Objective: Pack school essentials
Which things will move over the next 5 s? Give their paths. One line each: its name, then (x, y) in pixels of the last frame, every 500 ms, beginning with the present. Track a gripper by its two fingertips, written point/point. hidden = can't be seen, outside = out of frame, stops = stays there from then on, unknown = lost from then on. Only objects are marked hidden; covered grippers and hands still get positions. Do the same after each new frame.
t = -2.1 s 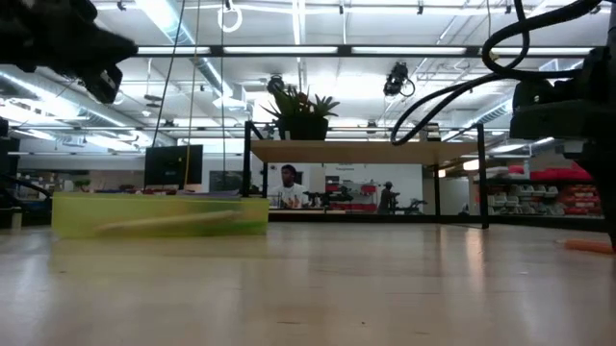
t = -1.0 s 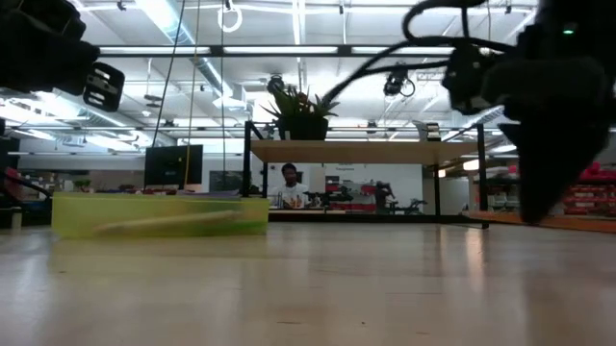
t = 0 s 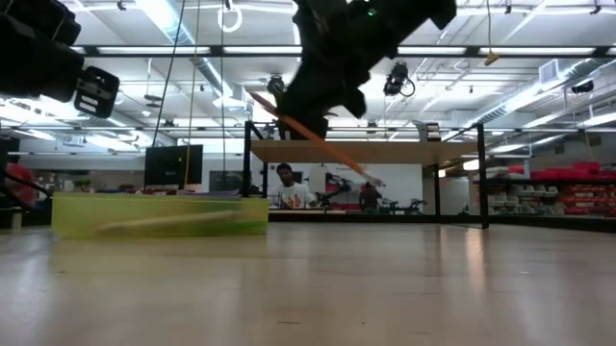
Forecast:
orange pencil: (316, 139) (268, 100) (238, 99) (195, 130) (204, 153) (209, 158) hidden hidden hidden hidden hidden
robot's right gripper: (281, 117)/(283, 119) (249, 76)/(251, 78) (231, 84)/(233, 86) (173, 102)/(175, 103) (182, 131)/(183, 131) (187, 139)/(188, 139) (184, 137)/(187, 138) (199, 112)/(202, 116) (229, 37)/(233, 44) outside outside

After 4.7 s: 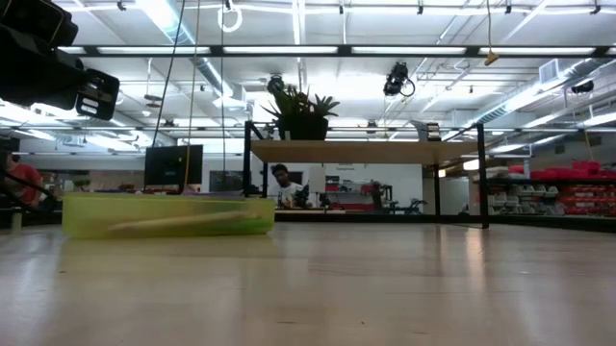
robot's left gripper: (84, 82)/(76, 79) (84, 82)/(76, 79) (83, 81)/(77, 79) (83, 82)/(76, 79) (84, 82)/(76, 79) (83, 81)/(77, 79) (83, 82)/(76, 79) (93, 83)/(85, 81) (97, 84)/(92, 82) (111, 12)/(104, 9) (135, 10)/(131, 6)
robot's right gripper: outside outside outside outside outside outside outside outside outside (488, 6)/(488, 6) (478, 31)/(478, 31)

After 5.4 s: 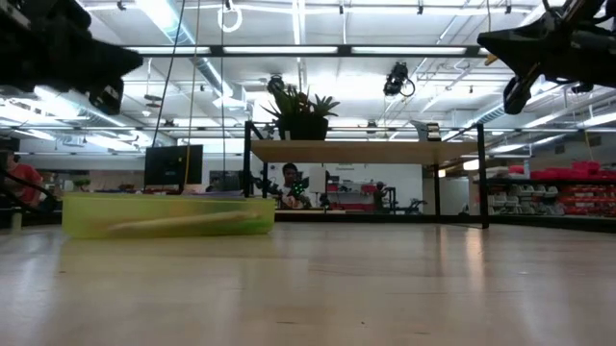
robot's left gripper: (141, 60)/(138, 57) (155, 59)/(153, 56) (166, 59)/(164, 56) (158, 56)/(155, 54) (159, 62)/(156, 58) stops
robot's right gripper: (476, 41)/(476, 41) (473, 46)/(473, 46) (466, 58)/(466, 58) stops

